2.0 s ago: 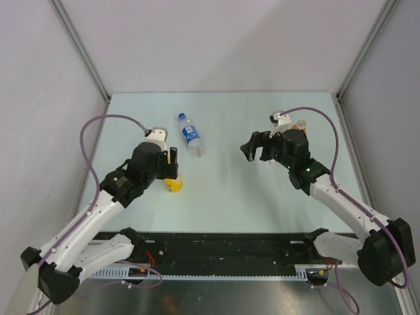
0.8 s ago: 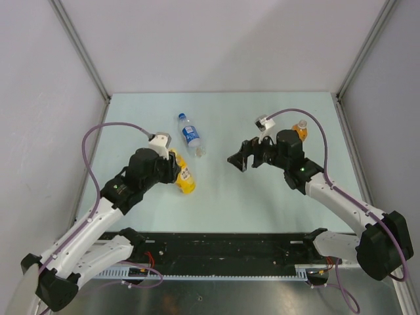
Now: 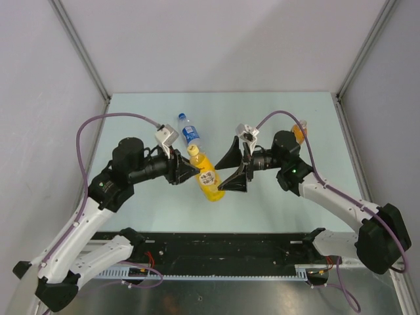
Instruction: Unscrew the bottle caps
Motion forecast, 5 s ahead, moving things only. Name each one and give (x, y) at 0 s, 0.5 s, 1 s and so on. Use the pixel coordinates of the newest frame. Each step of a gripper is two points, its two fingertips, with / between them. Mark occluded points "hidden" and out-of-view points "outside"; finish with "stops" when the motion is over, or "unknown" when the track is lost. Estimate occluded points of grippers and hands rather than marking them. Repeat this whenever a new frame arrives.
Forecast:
yellow juice bottle: (206, 175) (211, 184) (216, 208) (217, 242) (215, 245) (216, 247) (221, 245) (227, 240) (232, 228) (230, 200) (220, 168)
yellow bottle cap: (193, 150) (200, 159) (217, 204) (235, 271) (233, 271) (233, 271) (245, 259) (255, 244) (260, 224) (254, 185) (239, 139)
robot's left gripper: (194, 164)/(199, 169) (201, 167)/(205, 173) (194, 160)/(207, 176) (186, 157)/(202, 173) (208, 184)/(220, 202) (213, 209)/(219, 235) (215, 222)/(214, 248) (214, 225)/(212, 250) (217, 223)/(217, 240) (219, 203)/(224, 219) (211, 173)/(220, 182)
robot's right gripper: (218, 186)/(215, 167) (207, 188)/(204, 171) (204, 181)/(203, 171) (209, 164)/(210, 156) (226, 152)/(234, 143) (234, 151)/(245, 143) (238, 152)/(250, 145) (239, 153)/(251, 146) (241, 152)/(253, 144) (247, 145)/(259, 136) (244, 139)/(252, 131)

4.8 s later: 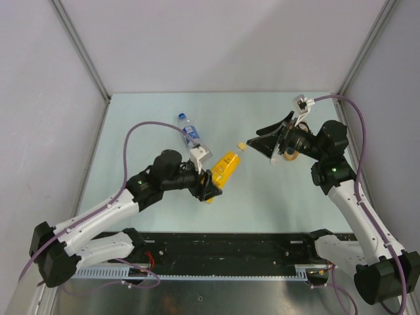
yellow juice bottle: (222, 173) (217, 158) (219, 159) (222, 159) (227, 157) (229, 156) (225, 156) (214, 154) (210, 157) stops
yellow bottle cap: (241, 146) (232, 124) (235, 125) (241, 126) (246, 126) (249, 125) (244, 125) (230, 125) (224, 133) (225, 137) (226, 138)
robot's left gripper: (213, 180)/(222, 191) (213, 167)/(221, 178) (216, 168)/(222, 180) (209, 159)/(220, 177) (217, 161)/(227, 179) (223, 172)/(228, 185) (218, 171)/(225, 184) (199, 169)/(211, 179) (188, 177)/(203, 186) (186, 176)/(203, 185) (186, 174)/(202, 184)
robot's right gripper: (248, 140)/(257, 131) (224, 144)/(230, 137) (217, 143)/(219, 139) (222, 143)/(225, 137) (227, 143)/(231, 136) (230, 141)/(234, 135) (230, 142)/(240, 129) (239, 129)/(253, 119) (233, 123)/(249, 123) (224, 134)/(237, 135) (224, 135)/(233, 137)

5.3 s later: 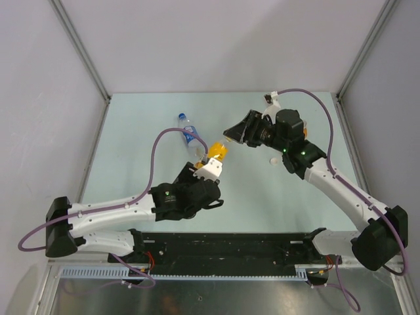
yellow juice bottle: (211, 156) (211, 155) (211, 156) (216, 161) (218, 170) (224, 182) (224, 189) (216, 170) (202, 145) (209, 143) (212, 147)
yellow bottle cap: (228, 137) (227, 135) (227, 135) (232, 135) (234, 139) (238, 152) (241, 157) (228, 138) (208, 112) (218, 116) (224, 123)
robot's left gripper: (186, 175)/(203, 184) (186, 174)/(202, 183) (186, 174)/(203, 183) (195, 175)/(211, 185) (209, 184)/(221, 197) (222, 199)/(225, 215) (225, 206)/(223, 223) (217, 184)/(220, 201) (198, 160)/(211, 171) (192, 165)/(209, 173) (191, 171)/(207, 180)
robot's right gripper: (225, 132)/(232, 134) (226, 131)/(229, 131) (227, 130)/(229, 131) (230, 128)/(232, 127) (232, 135)/(233, 132) (237, 151)/(235, 145) (240, 159)/(236, 145) (241, 159)/(234, 136) (246, 146)/(244, 123) (240, 120)/(249, 114) (235, 124)/(247, 126)

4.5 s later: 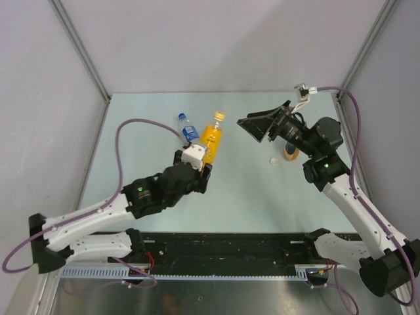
yellow juice bottle: (209, 143) (212, 147) (215, 151) (217, 155) (218, 156) (222, 165) (226, 184) (228, 194) (219, 178) (207, 157) (223, 156)
yellow bottle cap: (219, 116) (225, 123) (230, 131) (234, 136) (234, 136) (236, 140) (241, 155) (244, 163) (229, 147) (210, 125) (234, 127)
robot's left gripper: (192, 166)/(209, 174) (191, 171)/(206, 180) (192, 171)/(208, 181) (193, 172)/(208, 181) (193, 172)/(209, 182) (207, 179)/(221, 192) (225, 200)/(229, 216) (227, 209)/(225, 228) (225, 192)/(226, 211) (208, 171)/(218, 185) (210, 173)/(224, 184)
robot's right gripper: (239, 120)/(248, 115) (235, 125)/(246, 127) (230, 131)/(237, 133) (232, 132)/(235, 133) (231, 132)/(235, 133) (233, 138)/(235, 134) (238, 158)/(236, 151) (241, 167)/(238, 158) (240, 170)/(236, 143) (238, 152)/(244, 127) (234, 132)/(246, 118)

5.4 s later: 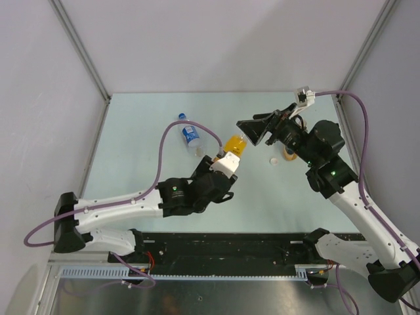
yellow juice bottle: (230, 151) (228, 147) (228, 148) (228, 151) (228, 163) (229, 177) (232, 196) (233, 198) (223, 186) (216, 172) (216, 154)
yellow bottle cap: hidden (244, 129) (244, 130) (243, 131) (243, 136) (246, 146) (251, 162) (250, 164) (233, 153) (222, 140) (225, 123)
robot's left gripper: (207, 170)/(223, 181) (202, 168)/(218, 179) (202, 169)/(218, 180) (203, 170)/(219, 180) (210, 176)/(225, 188) (226, 193)/(232, 209) (233, 214)/(229, 231) (233, 216)/(228, 233) (233, 207)/(230, 225) (219, 182)/(222, 202) (209, 171)/(221, 183)
robot's right gripper: (238, 121)/(253, 116) (245, 123)/(259, 123) (241, 128)/(248, 128) (240, 128)/(245, 127) (239, 133)/(242, 130) (241, 148)/(242, 141) (248, 166)/(245, 156) (248, 166)/(245, 156) (249, 169)/(243, 141) (248, 172)/(242, 144) (244, 144)/(249, 123)

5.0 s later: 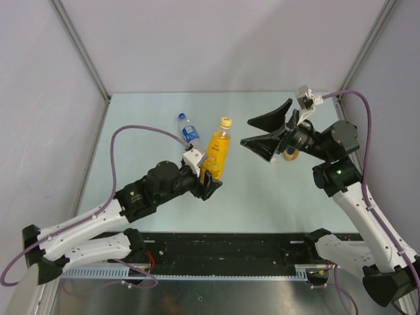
yellow juice bottle: (216, 153) (220, 152) (222, 154) (222, 154) (222, 157) (226, 168) (233, 190) (235, 200) (232, 208) (229, 195) (217, 168)
yellow bottle cap: (226, 122) (231, 127) (235, 132) (235, 134) (235, 135) (240, 136) (246, 158) (251, 163) (251, 150) (250, 138) hidden
robot's left gripper: (209, 170)/(222, 182) (202, 172)/(218, 182) (202, 173)/(218, 184) (202, 174)/(217, 185) (203, 175)/(218, 186) (220, 183)/(230, 198) (235, 206)/(234, 225) (237, 212)/(232, 231) (236, 222)/(226, 241) (233, 204)/(230, 224) (214, 180)/(224, 194)
robot's right gripper: (241, 139)/(248, 121) (233, 127)/(249, 122) (232, 129)/(245, 128) (235, 129)/(239, 129) (234, 130)/(238, 129) (239, 132)/(242, 129) (244, 156)/(243, 149) (250, 164)/(249, 156) (249, 152)/(249, 144) (247, 138)/(249, 132) (238, 163)/(241, 160)

